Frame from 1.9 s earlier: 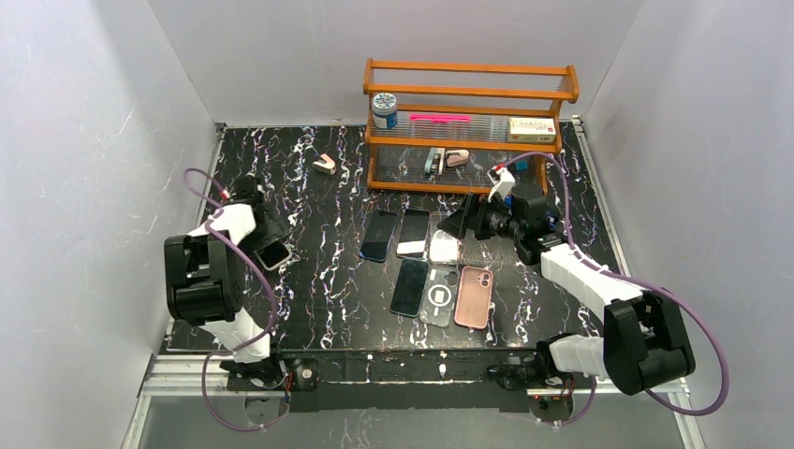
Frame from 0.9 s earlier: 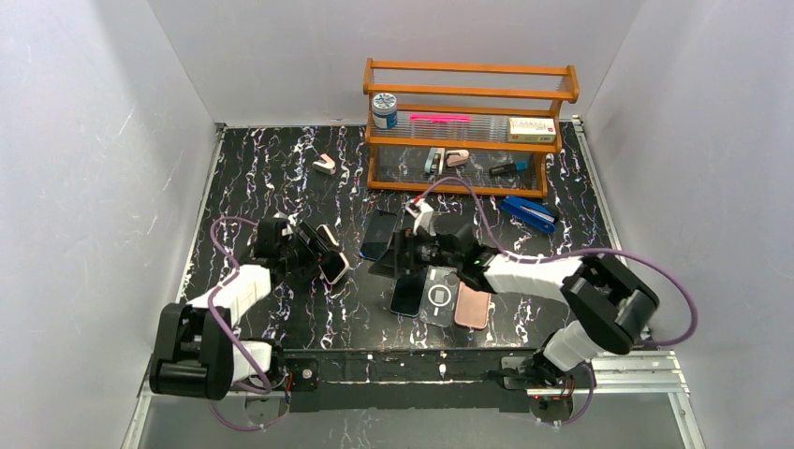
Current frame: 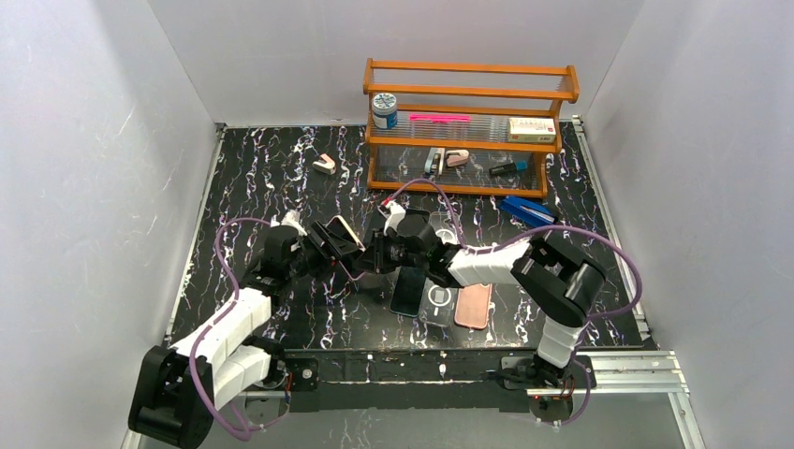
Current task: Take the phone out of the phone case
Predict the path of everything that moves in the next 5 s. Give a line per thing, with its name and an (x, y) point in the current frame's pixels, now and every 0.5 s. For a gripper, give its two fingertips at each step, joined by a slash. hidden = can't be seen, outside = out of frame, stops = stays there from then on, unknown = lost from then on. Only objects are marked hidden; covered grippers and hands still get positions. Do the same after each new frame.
black smartphone: (346, 247) (379, 246) (379, 233) (373, 232) (365, 221) (365, 218) (368, 218) (370, 218) (371, 226) (381, 237) (384, 237)
pale pink phone case: (346, 247) (379, 246) (379, 233) (373, 232) (365, 221) (365, 218) (368, 218) (370, 218) (371, 226) (381, 237) (384, 237)
left gripper: (350, 244)/(335, 260) (356, 230)/(339, 252) (368, 221)/(351, 240) (377, 222)/(360, 238) (368, 211)/(353, 229) (368, 208)/(353, 227) (371, 208)/(356, 227) (373, 207)/(359, 227) (377, 217)/(364, 231) (391, 229)/(373, 239) (393, 230)/(376, 240)
right gripper: (355, 252)/(351, 267) (386, 265)/(397, 267) (385, 256)/(397, 259) (381, 255)/(394, 258) (375, 258)/(387, 253) (374, 258)/(387, 251) (375, 259)/(388, 250) (376, 259)/(389, 249) (412, 244)/(408, 262) (406, 254)/(408, 278) (406, 256)/(407, 275)

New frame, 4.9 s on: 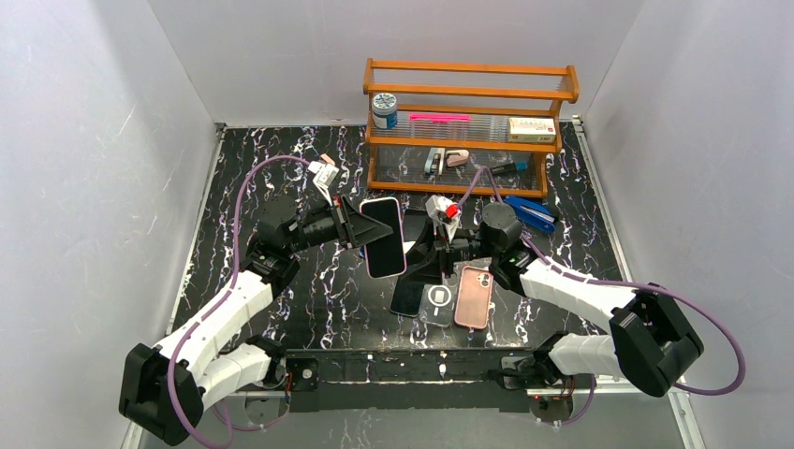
right gripper: (406, 256)/(407, 275) (407, 259)/(405, 276) (408, 261)/(405, 276) (407, 259)/(406, 278) (405, 257)/(408, 280) (406, 257)/(405, 277) (407, 258)/(404, 276) (406, 257)/(403, 275) (404, 255)/(400, 272) (403, 245)/(399, 263) (404, 238)/(401, 256)

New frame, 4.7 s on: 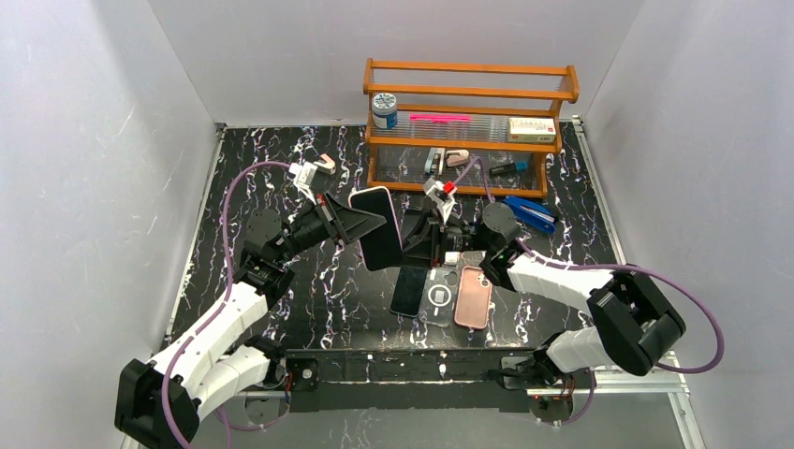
black smartphone: (376, 228) (380, 221) (385, 215) (398, 219) (407, 228) hidden hidden hidden hidden hidden hidden
pale pink phone case: (376, 228) (380, 221) (385, 215) (398, 219) (409, 224) hidden hidden hidden (437, 189) (486, 194) (477, 225)
left gripper: (386, 220)/(370, 232) (392, 224)/(376, 237) (397, 228)/(381, 241) (392, 228)/(385, 244) (415, 231)/(409, 254) (432, 237)/(424, 254) (433, 248)/(422, 268) (434, 260)/(421, 283) (432, 271)/(418, 295) (426, 281)/(413, 304) (424, 299)/(406, 317)
right gripper: (403, 241)/(399, 259) (405, 237)/(402, 254) (408, 233)/(405, 249) (413, 232)/(410, 247) (419, 232)/(416, 248) (428, 230)/(425, 246) (428, 224)/(429, 232) (428, 217)/(433, 218) (439, 212)/(448, 207) (480, 218)/(494, 213) (477, 245)/(491, 238)

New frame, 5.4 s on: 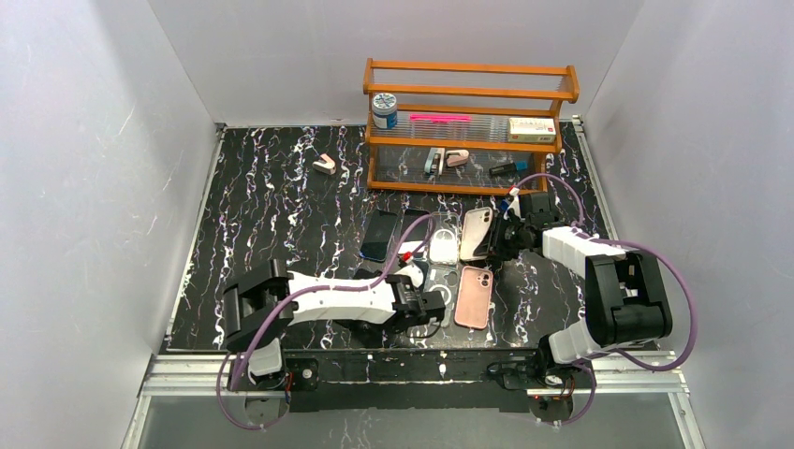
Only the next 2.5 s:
left gripper: (397, 315)/(377, 329) (386, 303)/(364, 312) (379, 294)/(355, 301) (381, 286)/(358, 290) (376, 248)/(367, 269) (290, 218)/(295, 243)
right gripper: (478, 253)/(493, 241) (471, 246)/(493, 248) (470, 239)/(493, 246) (473, 230)/(491, 242) (493, 225)/(507, 244) (551, 228)/(546, 259)

